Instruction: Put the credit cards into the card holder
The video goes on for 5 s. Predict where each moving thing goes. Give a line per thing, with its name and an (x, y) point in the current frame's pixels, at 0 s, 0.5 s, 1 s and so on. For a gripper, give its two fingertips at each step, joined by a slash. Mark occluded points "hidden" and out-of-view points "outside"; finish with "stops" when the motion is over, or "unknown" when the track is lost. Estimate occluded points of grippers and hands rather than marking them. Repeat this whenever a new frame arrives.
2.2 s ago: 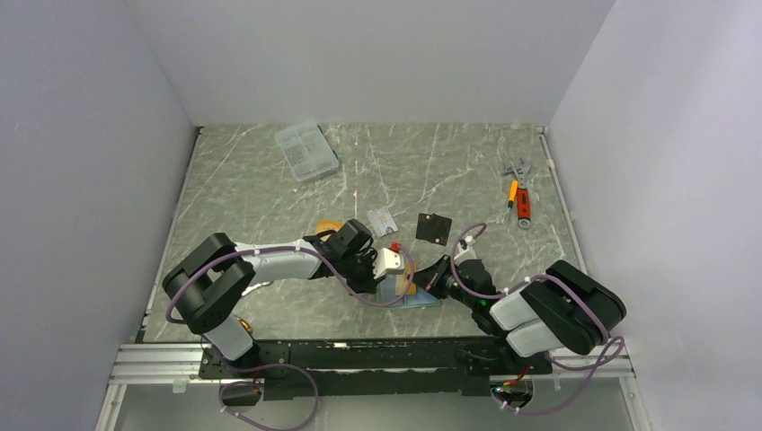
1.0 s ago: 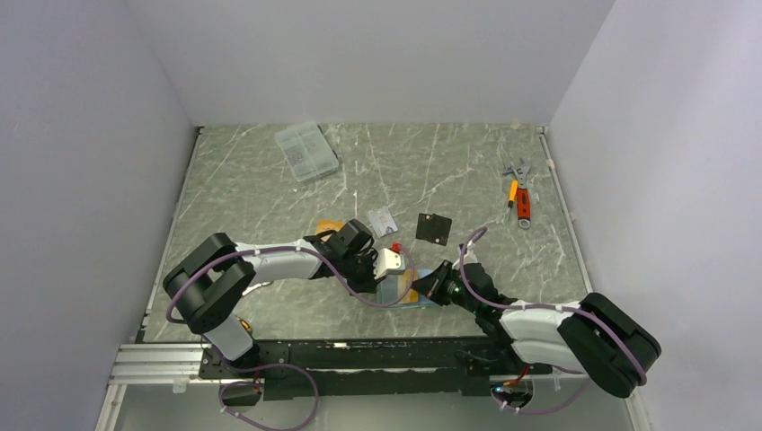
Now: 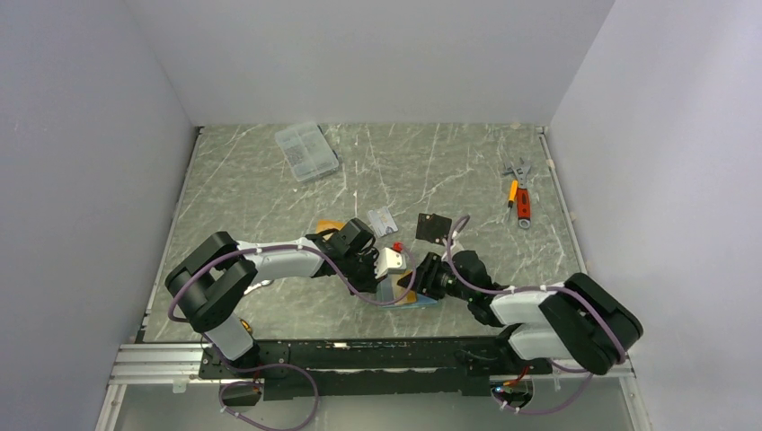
orange credit card: (406, 289) (411, 291) (407, 293) (405, 294) (403, 293) (399, 292) (396, 291) (392, 290) stops
robot's left gripper: (376, 291)/(376, 292) (373, 287)/(373, 287) (366, 261)/(366, 261) (351, 254)/(351, 254) (348, 252)/(348, 252) (347, 253)/(347, 254) (347, 253)/(347, 254) (346, 254)/(347, 255) (350, 257)/(350, 258) (368, 279)/(368, 280) (375, 277)/(375, 279)
robot's right gripper: (399, 281)/(408, 285) (400, 281)/(418, 286) (386, 286)/(413, 289) (383, 290)/(413, 290) (387, 292)/(412, 290) (384, 292)/(412, 290) (388, 291)/(407, 290) (374, 283)/(401, 281) (404, 270)/(434, 275) (421, 294)/(446, 305) (420, 285)/(439, 293)

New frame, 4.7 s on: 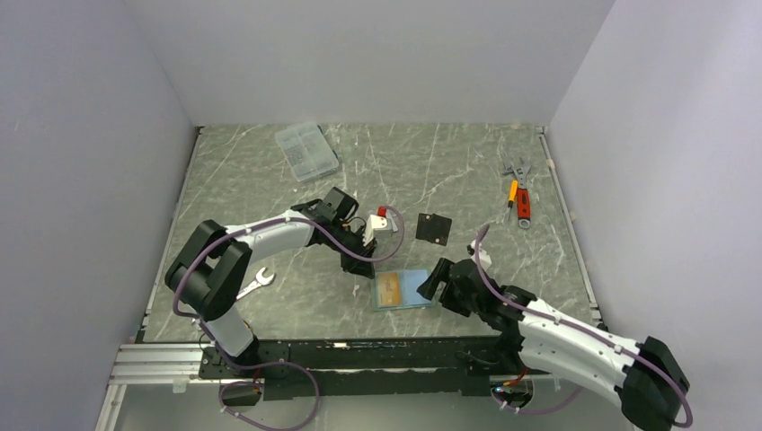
green card holder with blue lining: (401, 289) (402, 289) (404, 289) (404, 289) (403, 289) (402, 289) (399, 289) (396, 288) (385, 290) (378, 293) (377, 293)
robot's left gripper: (374, 275)/(374, 277) (374, 281)/(374, 283) (373, 284)/(373, 286) (372, 285)/(372, 287) (370, 284)/(370, 286) (372, 287)/(372, 289) (375, 291)/(375, 291) (373, 274)/(373, 275) (351, 260)/(351, 260) (329, 250)/(329, 250) (323, 247)/(323, 247)
robot's right gripper: (420, 289)/(445, 300) (431, 289)/(437, 292) (434, 284)/(435, 285) (433, 281)/(454, 288) (433, 280)/(449, 284) (436, 279)/(439, 280) (433, 278)/(434, 278) (429, 274)/(430, 275) (395, 270)/(396, 270) (349, 286)/(350, 286) (336, 299)/(355, 288)

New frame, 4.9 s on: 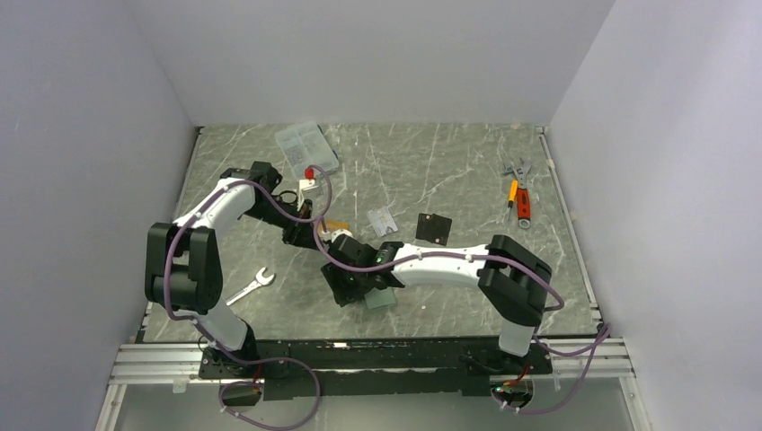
green card holder with blue lining: (377, 293) (376, 293) (375, 290) (374, 293) (370, 294) (369, 294) (369, 297) (367, 299) (384, 283) (420, 261) (416, 278)
robot's left gripper: (324, 247)/(324, 248) (333, 247)/(333, 248) (377, 262)/(377, 262) (374, 278)/(374, 279) (369, 285)/(369, 286) (369, 282)/(369, 283) (362, 296)/(362, 297) (360, 296)/(360, 297) (357, 266)/(357, 268) (335, 217)/(339, 249) (310, 211)/(320, 242)
robot's right gripper: (338, 300)/(355, 289) (358, 277)/(372, 270) (392, 287)/(403, 287) (395, 287)/(406, 290) (387, 283)/(396, 288) (386, 284)/(394, 288) (381, 283)/(390, 287) (368, 284)/(375, 287) (382, 283)/(383, 283) (432, 260)/(433, 260) (416, 271)/(417, 270)

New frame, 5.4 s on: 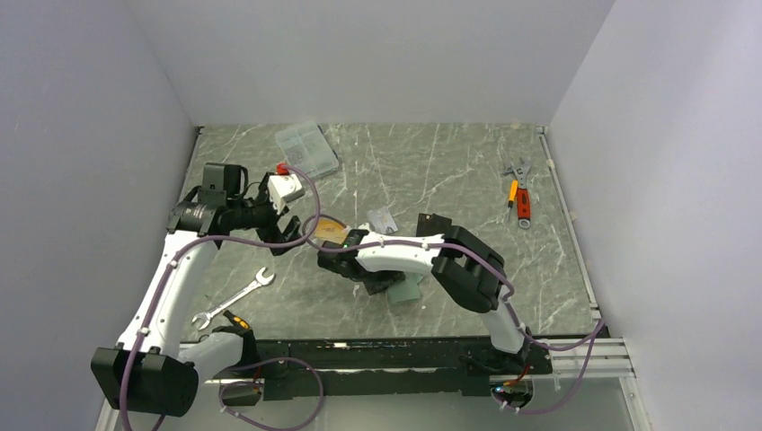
robot's left gripper: (289, 211)/(305, 240) (307, 219)/(317, 250) (374, 265)/(368, 299) (402, 281)/(395, 313) (402, 283)/(394, 309) (389, 285)/(383, 302) (384, 284)/(378, 301) (382, 285)/(376, 301) (382, 282)/(377, 296) (382, 272)/(378, 288) (380, 268)/(376, 287)
robot's right gripper: (387, 285)/(404, 277) (388, 257)/(412, 255) (415, 266)/(435, 268) (422, 266)/(438, 270) (425, 268)/(438, 272) (425, 266)/(435, 270) (390, 243)/(399, 244) (386, 248)/(392, 249) (392, 252)/(398, 252) (397, 248)/(403, 248) (403, 238)/(418, 240)

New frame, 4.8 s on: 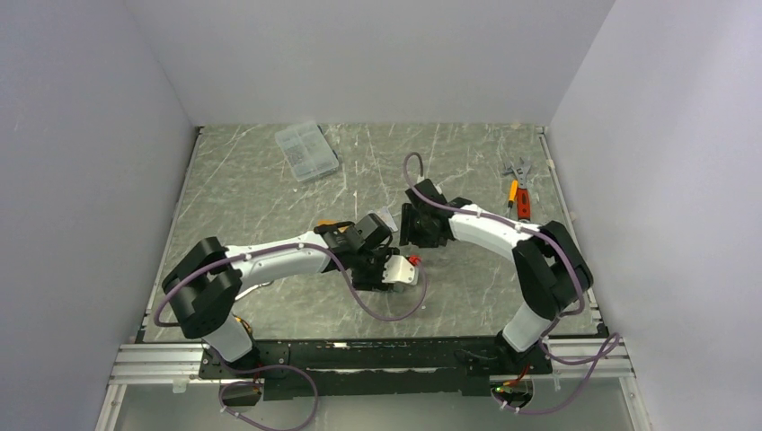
robot's left gripper: (380, 269)/(376, 288) (381, 271)/(377, 290) (388, 279)/(382, 297) (386, 283)/(382, 295) (385, 284)/(382, 294) (385, 284)/(382, 293) (384, 284)/(382, 293) (384, 285)/(381, 293) (382, 284)/(379, 292) stops
robot's right gripper: (401, 243)/(418, 245) (403, 249)/(415, 251) (415, 267)/(422, 267) (416, 267)/(420, 267) (417, 267)/(417, 267) (409, 264)/(409, 264) (399, 267)/(399, 267) (393, 264)/(393, 264) (389, 264)/(389, 264) (385, 265)/(391, 265) (391, 266)/(396, 266)

